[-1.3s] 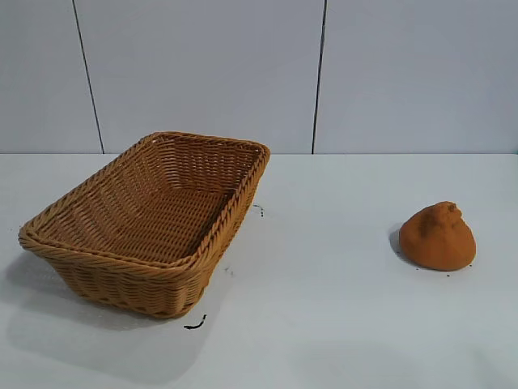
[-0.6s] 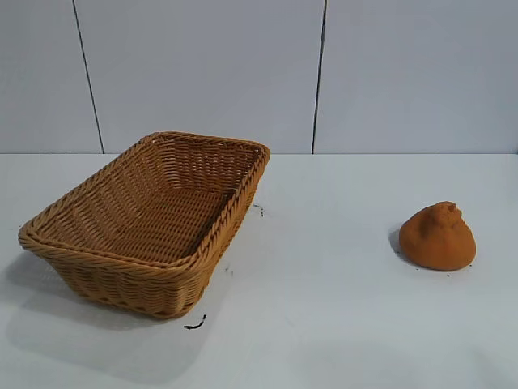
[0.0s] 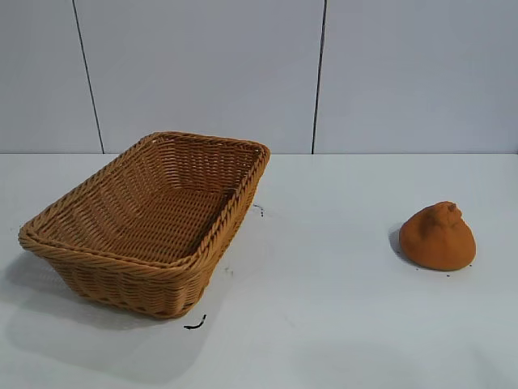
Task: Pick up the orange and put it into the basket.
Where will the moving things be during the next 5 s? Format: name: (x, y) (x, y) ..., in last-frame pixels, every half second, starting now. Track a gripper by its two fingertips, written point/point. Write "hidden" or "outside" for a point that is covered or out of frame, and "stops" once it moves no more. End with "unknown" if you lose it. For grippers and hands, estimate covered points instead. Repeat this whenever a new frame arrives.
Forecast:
brown wicker basket: (146, 223) (146, 223) (146, 223) (146, 223) (146, 223) (146, 223) (146, 223) (146, 223) (146, 223) (163, 203) (189, 178)
left gripper: outside outside outside outside (71, 77)/(0, 146) (113, 133)/(19, 212) (128, 184)/(49, 267) (142, 237)/(76, 319) (132, 264)/(90, 329) (117, 244)/(98, 282) (112, 213)/(106, 228)

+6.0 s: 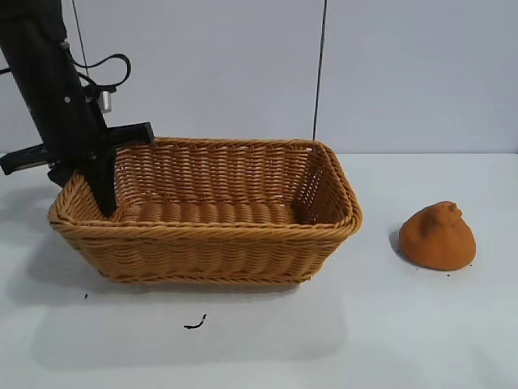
brown wicker basket: (206, 211) (208, 227) (209, 232) stops
left gripper: (109, 216)/(91, 212) (140, 222)/(74, 225) (144, 177)/(65, 189) (84, 140)/(23, 153) outside outside outside outside outside outside outside

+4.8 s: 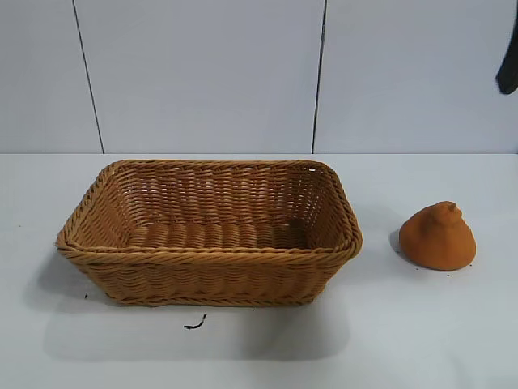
knobbed orange: (437, 237) (437, 237) (437, 236) (443, 223) (434, 138) (337, 93) (259, 153) (230, 229) (233, 236) stops
right gripper: (503, 93)/(516, 105) (420, 152)/(509, 163) (411, 225)/(480, 234) (435, 235)/(472, 230) (433, 151)/(461, 136) (336, 110)/(366, 93) (259, 171)/(285, 154) (218, 242)/(257, 231) (193, 158)/(268, 151) (284, 113)/(361, 111) (388, 96)/(465, 100)

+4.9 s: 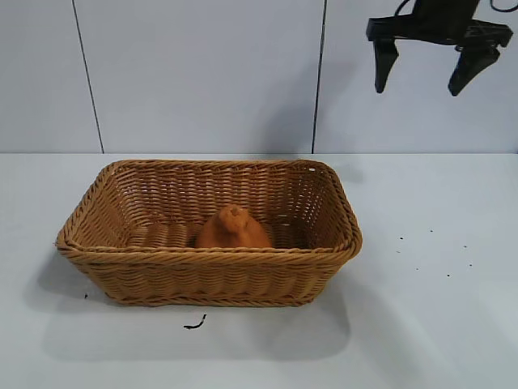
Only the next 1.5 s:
right gripper: (379, 92)/(453, 96) (418, 109)/(503, 114) outside outside

